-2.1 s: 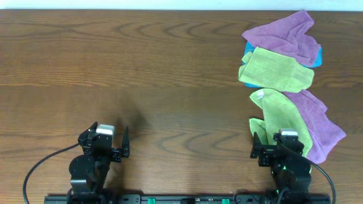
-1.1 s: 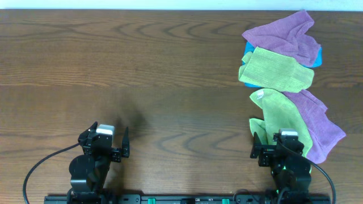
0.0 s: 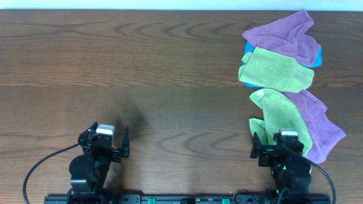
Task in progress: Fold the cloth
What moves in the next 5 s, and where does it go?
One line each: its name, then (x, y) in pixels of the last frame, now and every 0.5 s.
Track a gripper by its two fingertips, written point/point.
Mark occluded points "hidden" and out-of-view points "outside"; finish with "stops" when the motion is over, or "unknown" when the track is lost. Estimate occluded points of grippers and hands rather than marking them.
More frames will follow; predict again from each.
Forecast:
robot's right gripper: (256, 133)/(285, 134) (257, 127)/(287, 128) (252, 119)/(276, 122) (244, 108)/(267, 116) (230, 104)/(251, 111) (241, 109)/(262, 118) (245, 118)/(265, 126) (256, 125)/(257, 125) (257, 122)/(257, 122) (252, 117)/(263, 123) (254, 123)/(259, 126)

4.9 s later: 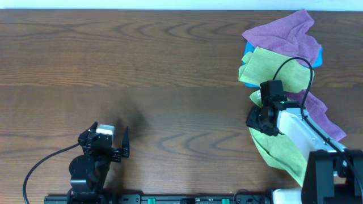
light green cloth: (281, 138) (279, 137) (239, 119) (189, 97) (206, 103) (206, 103) (206, 103) (205, 102) (207, 103) (221, 107) (224, 108)
robot's right gripper: (252, 122)/(261, 127) (253, 124)/(253, 124) (204, 85)/(204, 85) (209, 75)/(209, 75) (229, 76)/(247, 81) (189, 78)/(211, 72) (187, 79)/(206, 67) (187, 83)/(201, 74) (197, 73)/(197, 73) (246, 77)/(246, 77) (237, 82)/(253, 86)

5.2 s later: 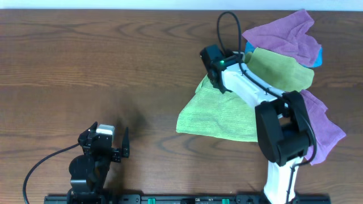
light green cloth: (224, 108) (224, 108) (224, 108) (223, 108) (218, 107) (214, 107) (212, 106) (196, 100) (177, 92) (173, 90) (173, 90)
robot's right gripper: (231, 81)/(242, 82) (218, 65)/(218, 65) (208, 75)/(208, 75) (207, 80)/(207, 80) (191, 82)/(209, 81) (180, 84)/(199, 81) (187, 83)/(187, 83) (160, 65)/(160, 65) (127, 81)/(148, 74) (193, 79)/(193, 79) (212, 85)/(212, 85)

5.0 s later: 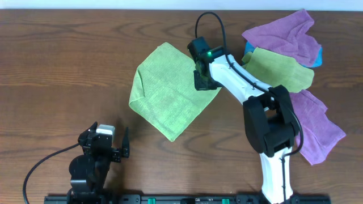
light green cloth: (173, 90) (173, 90) (173, 90) (177, 83) (180, 79) (182, 78) stops
robot's left gripper: (99, 123)/(127, 129) (99, 123)/(127, 129) (99, 123)/(127, 129) (99, 123)/(127, 129) (99, 123)/(127, 129) (99, 123)/(127, 129) (101, 120)/(129, 127) (116, 115)/(141, 127) (128, 94)/(150, 102) (157, 87)/(178, 94) (159, 89)/(177, 92)
robot's right gripper: (211, 85)/(211, 85) (215, 82)/(215, 82) (215, 83)/(215, 83) (214, 65)/(214, 65) (216, 52)/(216, 52) (224, 49)/(226, 49) (208, 107)/(238, 102) (203, 111)/(232, 106) (214, 116)/(241, 116) (231, 106)/(257, 113) (229, 106)/(255, 114)

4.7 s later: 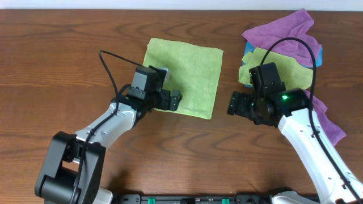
light green cloth: (183, 78) (183, 78) (183, 78) (183, 78) (183, 78) (177, 80) stops
robot's left gripper: (162, 89)/(182, 95) (153, 93)/(172, 95) (149, 94)/(167, 97) (144, 94)/(162, 98) (146, 97)/(164, 101) (131, 102)/(147, 103) (127, 102)/(144, 101) (122, 108)/(135, 105) (115, 108)/(131, 103) (111, 99)/(128, 89) (124, 102)/(137, 96)

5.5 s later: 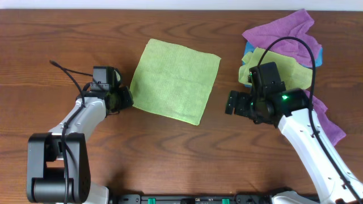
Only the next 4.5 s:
light green cloth: (175, 80) (175, 80) (175, 83) (175, 85) (175, 86) (175, 86) (176, 86) (177, 86) (179, 86) (181, 86)
robot's left gripper: (125, 97)/(131, 95) (127, 97)/(130, 96) (131, 101)/(131, 101) (134, 111)/(134, 111) (142, 113)/(142, 113) (141, 113)/(141, 113) (140, 113)/(140, 113) (139, 106)/(139, 106) (142, 114)/(142, 114) (139, 90)/(139, 90)
robot's right gripper: (227, 105)/(254, 112) (227, 105)/(254, 112) (217, 106)/(239, 111) (206, 117)/(221, 121) (202, 123)/(212, 125) (199, 123)/(210, 124) (202, 124)/(202, 124) (216, 124)/(216, 124) (224, 117)/(224, 117) (224, 93)/(224, 93)

